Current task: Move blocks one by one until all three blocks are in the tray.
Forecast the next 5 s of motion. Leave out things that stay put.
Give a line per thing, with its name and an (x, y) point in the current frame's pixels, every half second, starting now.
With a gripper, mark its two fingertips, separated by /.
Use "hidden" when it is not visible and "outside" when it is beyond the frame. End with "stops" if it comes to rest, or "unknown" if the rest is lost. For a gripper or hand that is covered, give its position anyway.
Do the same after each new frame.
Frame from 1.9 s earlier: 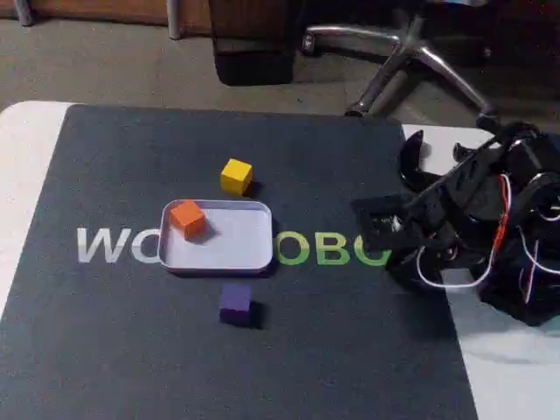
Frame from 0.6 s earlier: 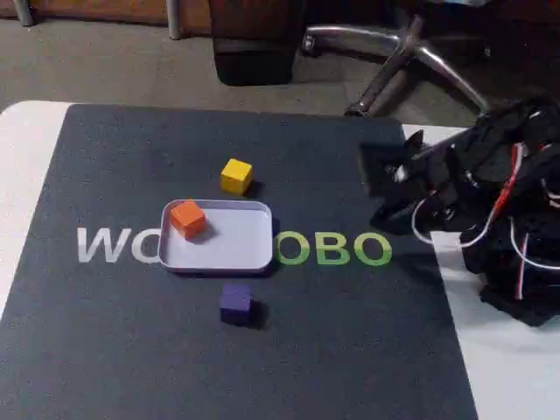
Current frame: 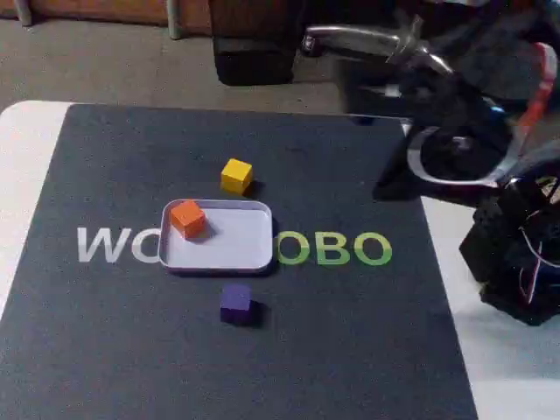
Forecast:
purple block: (235, 304) (235, 304) (235, 304) (235, 304) (235, 304) (235, 301) (216, 264) (210, 249) (209, 242) stops
gripper: (377, 200)/(377, 201) (301, 257)/(304, 276) (263, 275)/(262, 313) (245, 271)/(240, 311) (238, 282)/(231, 327) (230, 283)/(226, 305) (213, 252)/(203, 273) (213, 202)/(200, 217) (212, 199)/(195, 229) (227, 160)/(204, 191) (246, 127)/(225, 157)

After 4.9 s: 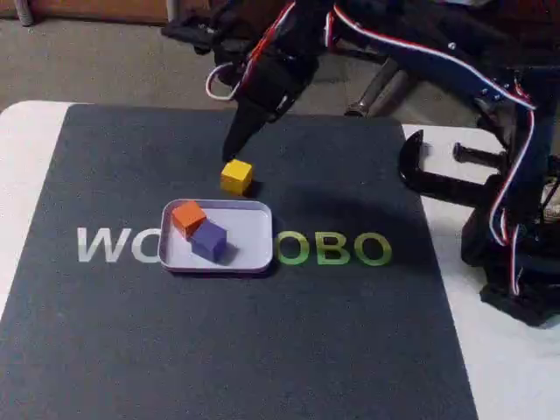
yellow block: (236, 177) (236, 177) (236, 177) (236, 177) (236, 177) (236, 176) (237, 174) (236, 174) (232, 174) (230, 189) (234, 204)
gripper: (246, 131)/(225, 161) (252, 121)/(233, 150) (246, 135)/(230, 164) (242, 154)/(230, 186) (242, 158)/(230, 188) (241, 163)/(232, 187) (240, 163)/(233, 179) (239, 164)/(233, 178) (235, 162)/(230, 177) (233, 178)/(230, 195) (233, 177)/(231, 194)

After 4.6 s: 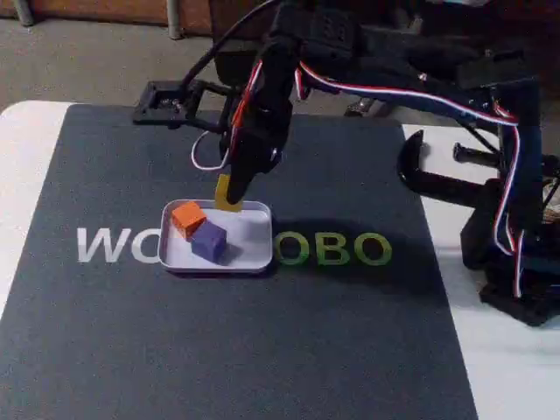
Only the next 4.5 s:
yellow block: (229, 192) (235, 207) (240, 222) (246, 236) stops
gripper: (232, 180)/(229, 200) (235, 177)/(232, 194) (235, 177)/(231, 204) (242, 166)/(239, 199) (271, 166)/(275, 202) (327, 179)/(333, 210) (346, 205)/(352, 225) (358, 236)/(359, 239) (381, 253)/(381, 253) (385, 259)/(385, 259)

